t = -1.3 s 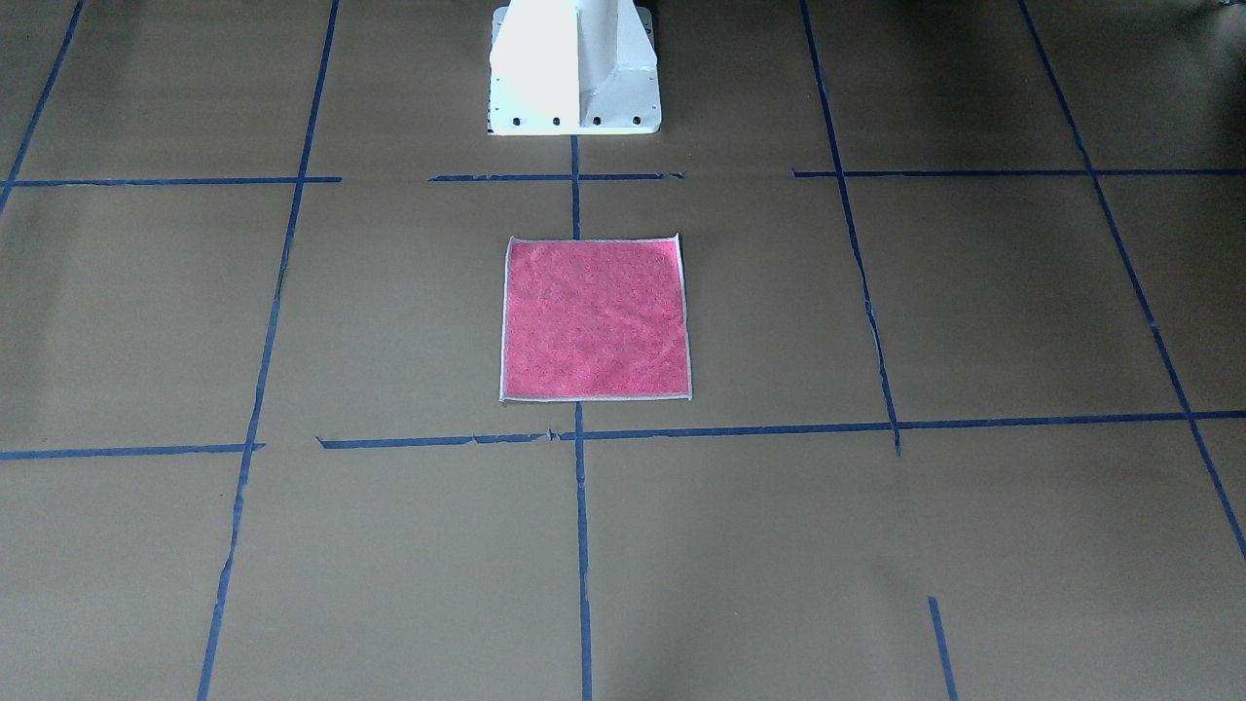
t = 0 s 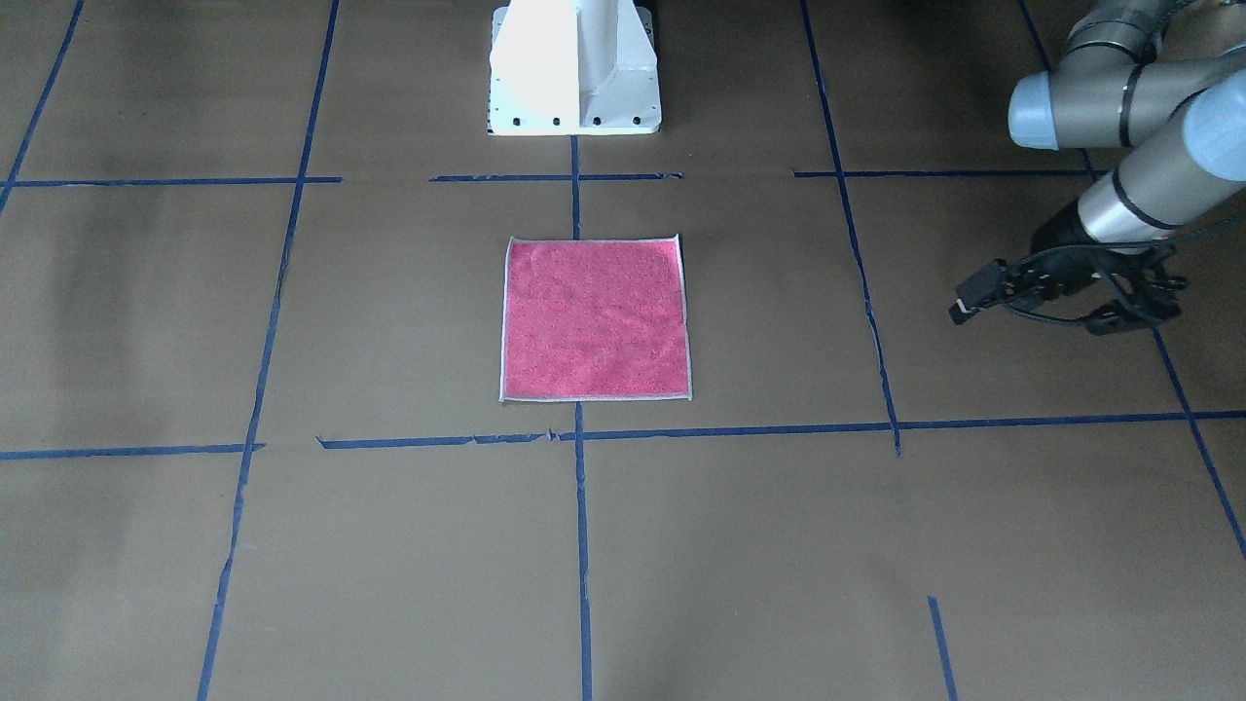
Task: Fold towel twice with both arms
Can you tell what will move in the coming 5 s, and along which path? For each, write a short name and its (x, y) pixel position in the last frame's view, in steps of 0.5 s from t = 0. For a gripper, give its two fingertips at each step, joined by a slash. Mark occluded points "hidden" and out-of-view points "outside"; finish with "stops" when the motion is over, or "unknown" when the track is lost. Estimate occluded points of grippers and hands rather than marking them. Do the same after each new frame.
robot's left gripper: (1016, 312)/(958, 320) (816, 283)/(760, 297) (706, 239)/(653, 257) (683, 230)/(641, 246) (687, 240)/(648, 254) (687, 245)/(655, 258) (673, 253)/(671, 254) stops
robot's right gripper: outside (169, 351)/(102, 351) (311, 303)/(251, 295) (358, 279)/(299, 270) (361, 277)/(302, 268) (358, 275)/(300, 266) (358, 273)/(299, 265) (359, 271)/(300, 263) (404, 260)/(347, 249) (504, 227)/(450, 211) (536, 226)/(482, 208)

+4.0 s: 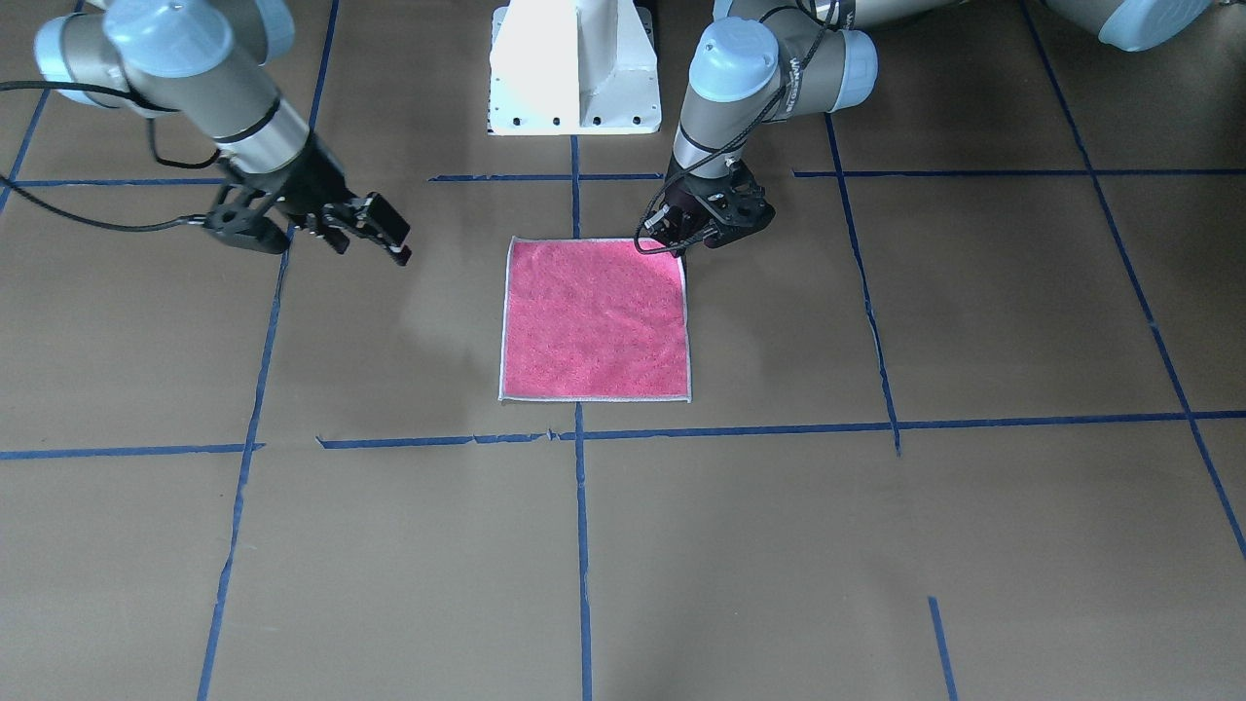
robot's right gripper: (404, 260)/(347, 249) (504, 227)/(450, 211) (536, 226)/(482, 208) (532, 247)/(482, 228) (542, 255)/(497, 237) (539, 259)/(502, 244) (529, 260)/(502, 248) (531, 256)/(504, 245) (525, 255)/(507, 247) (516, 251)/(515, 251) (503, 273)/(503, 272)

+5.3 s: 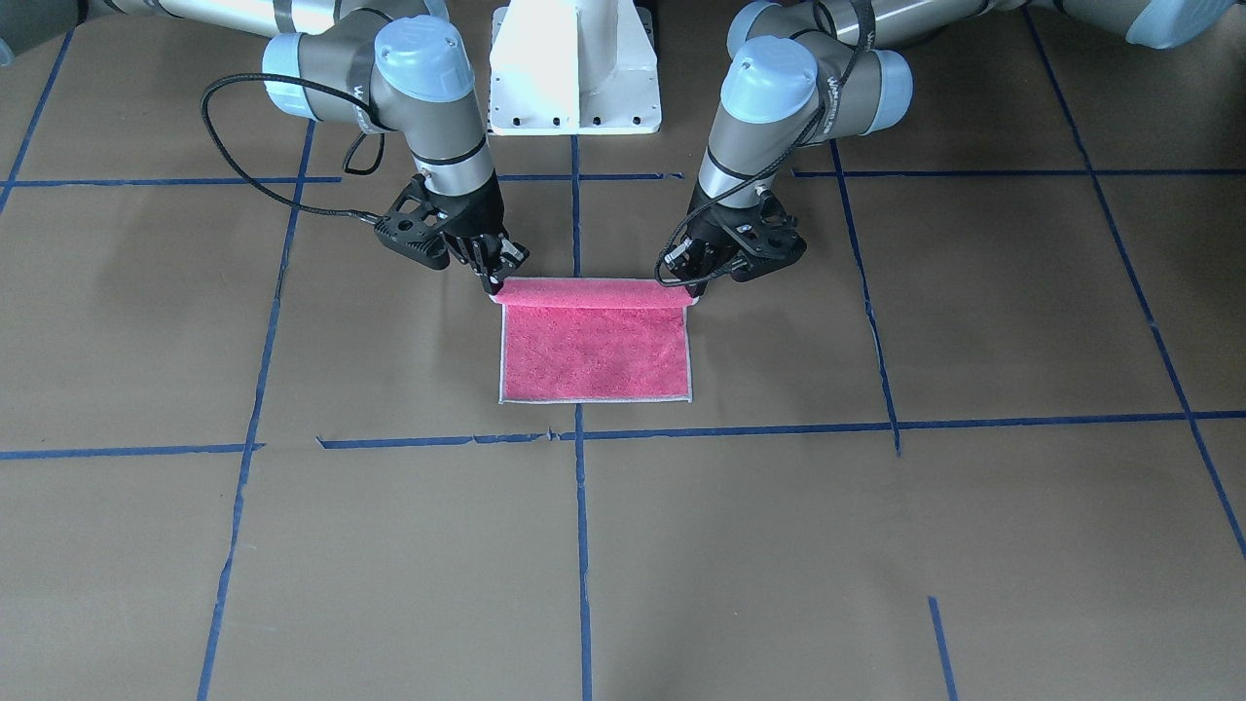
pink and grey towel: (594, 341) (594, 354) (594, 361) (594, 366) (594, 372) stops
robot's left gripper: (692, 293)/(691, 293) (685, 323)/(684, 323) (684, 360)/(683, 360) (683, 365)/(683, 365) (709, 389)/(682, 403) (733, 385)/(678, 414) (709, 357)/(656, 385) (674, 318)/(636, 349) (676, 324)/(650, 347) (682, 326)/(661, 345) (671, 334)/(670, 335)
robot's right gripper: (496, 288)/(496, 288) (506, 325)/(506, 325) (500, 366)/(499, 366) (505, 381)/(505, 380) (502, 432)/(478, 414) (517, 456)/(463, 418) (502, 450)/(446, 415) (421, 447)/(361, 416) (380, 443)/(318, 415) stops

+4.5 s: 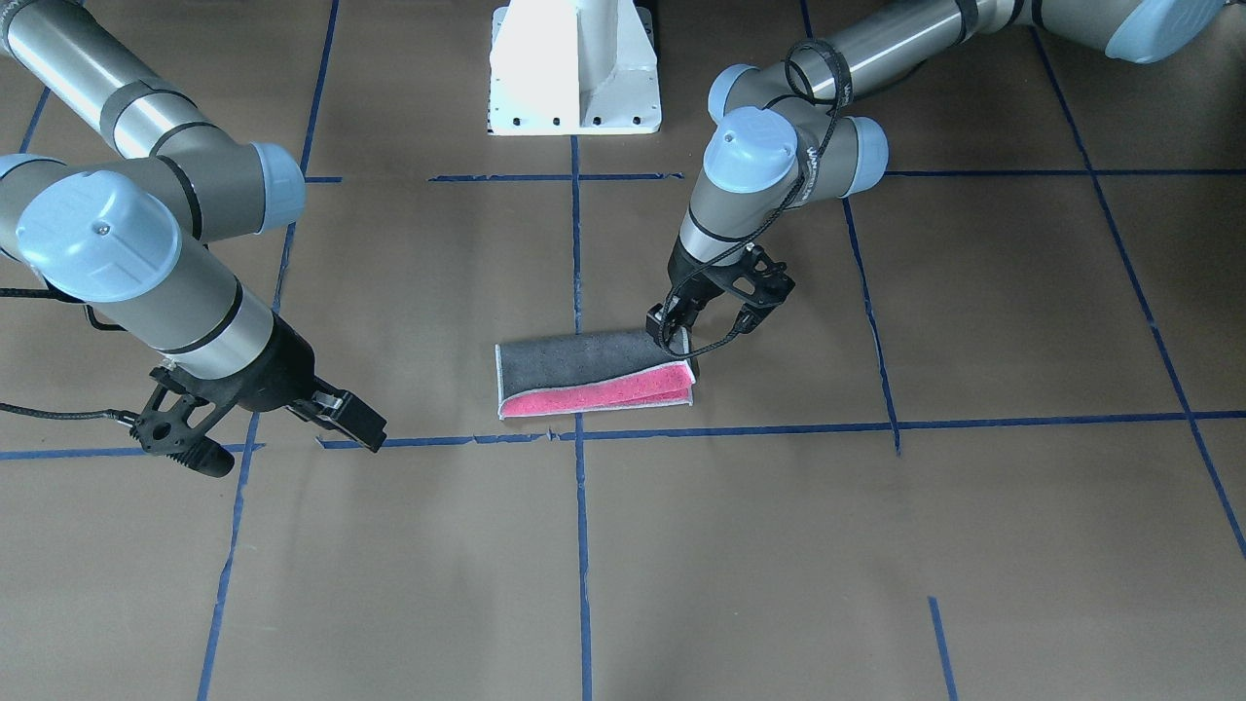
pink and grey towel: (594, 374) (588, 375) (582, 376) (557, 384) (532, 392) (527, 396) stops
robot's left gripper: (682, 326)/(661, 345) (671, 334)/(670, 335) (636, 315)/(636, 316) (561, 328)/(560, 328) (494, 367)/(493, 367) (477, 405)/(476, 406) (480, 409)/(451, 428) (539, 377)/(478, 415) (735, 269)/(670, 288) (944, 206)/(872, 214) (1195, 196)/(1120, 197)
robot's right gripper: (378, 442)/(316, 414) (375, 442)/(313, 414) (368, 442)/(306, 413) (353, 433)/(292, 406) (323, 416)/(259, 396) (300, 408)/(236, 391) (296, 405)/(232, 387) (259, 400)/(191, 388) (103, 365)/(23, 366) outside outside

